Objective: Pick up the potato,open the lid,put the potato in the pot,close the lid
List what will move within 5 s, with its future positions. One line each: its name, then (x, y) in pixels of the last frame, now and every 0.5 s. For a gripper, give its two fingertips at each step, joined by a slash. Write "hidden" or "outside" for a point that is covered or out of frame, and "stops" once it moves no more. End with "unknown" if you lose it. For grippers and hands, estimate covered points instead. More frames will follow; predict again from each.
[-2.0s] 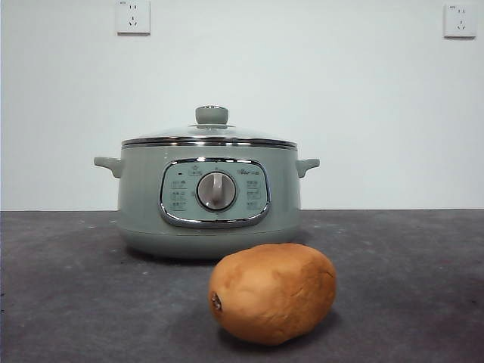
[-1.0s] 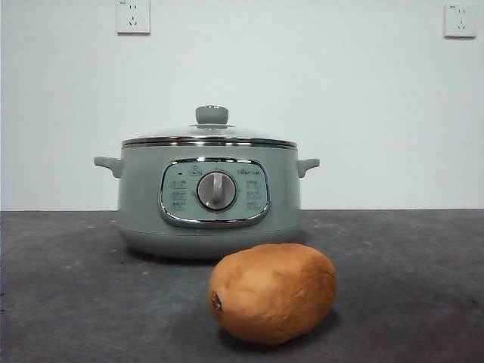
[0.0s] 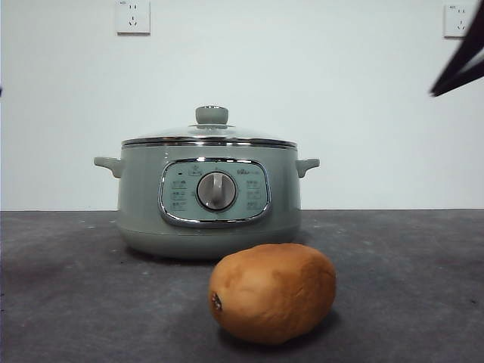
orange-brown potato: (272, 293) (272, 293) (272, 293) (272, 293) (268, 293) (280, 286) (299, 172) (354, 95) (374, 92) (373, 92) (370, 92)
left gripper: (1, 92)/(1, 92) (30, 94)/(31, 90) (35, 93)/(38, 89) (48, 91)/(51, 86) (53, 90)/(56, 85) (53, 88)/(57, 84) (79, 75)/(89, 68) (138, 86)/(172, 73) (178, 103)/(227, 92) (186, 120)/(234, 114) (195, 124)/(230, 123)
right gripper: (430, 92)/(433, 95) (276, 140)/(335, 180) (210, 168)/(346, 226) (208, 226)/(348, 275) (193, 272)/(327, 318) (226, 274)/(330, 297) (250, 162)/(339, 166) (299, 88)/(389, 80) (320, 88)/(404, 77) (319, 88)/(403, 77) (317, 88)/(400, 77)

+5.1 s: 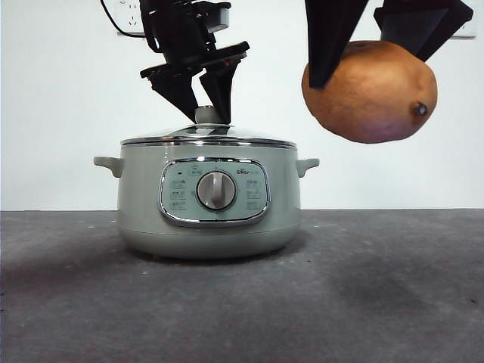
orange-brown potato: (369, 92) (349, 88) (273, 49) hidden hidden hidden hidden hidden hidden hidden hidden
glass pot lid with green knob: (209, 132) (206, 127) (130, 64) (74, 63) (54, 65) (64, 64) (94, 64) (151, 78) (185, 110) (203, 127) (209, 130)
left gripper: (197, 123)/(228, 123) (195, 118)/(225, 117) (121, 46)/(152, 48) (63, 44)/(96, 48) (42, 47)/(76, 50) (51, 46)/(85, 49) (81, 45)/(115, 47) (138, 57)/(172, 56) (172, 93)/(206, 92) (191, 116)/(224, 116) (197, 121)/(228, 121)
right gripper: (316, 88)/(399, 77) (298, 83)/(383, 75) (237, 40)/(304, 49) (208, 114)/(260, 122) (192, 174)/(244, 180) (206, 138)/(256, 145) (317, 38)/(322, 38) (423, 38)/(430, 39) (429, 75)/(438, 78) (386, 68)/(397, 72) (385, 67)/(396, 71)

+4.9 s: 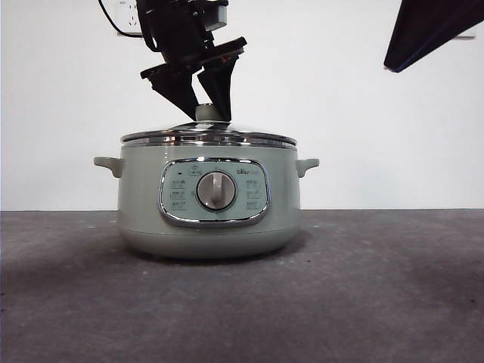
left gripper: (197, 121)/(228, 121) (196, 122)/(227, 121) (151, 39)/(189, 33) outside outside outside outside outside outside outside outside
right gripper: (385, 67)/(396, 71) (384, 67)/(396, 70) (384, 67)/(396, 70) (384, 66)/(395, 70) (377, 60)/(387, 64) (378, 61)/(389, 65) (379, 61)/(389, 66) (379, 61)/(389, 66) (379, 61)/(389, 66) (392, 52)/(402, 57) (427, 27)/(436, 32)

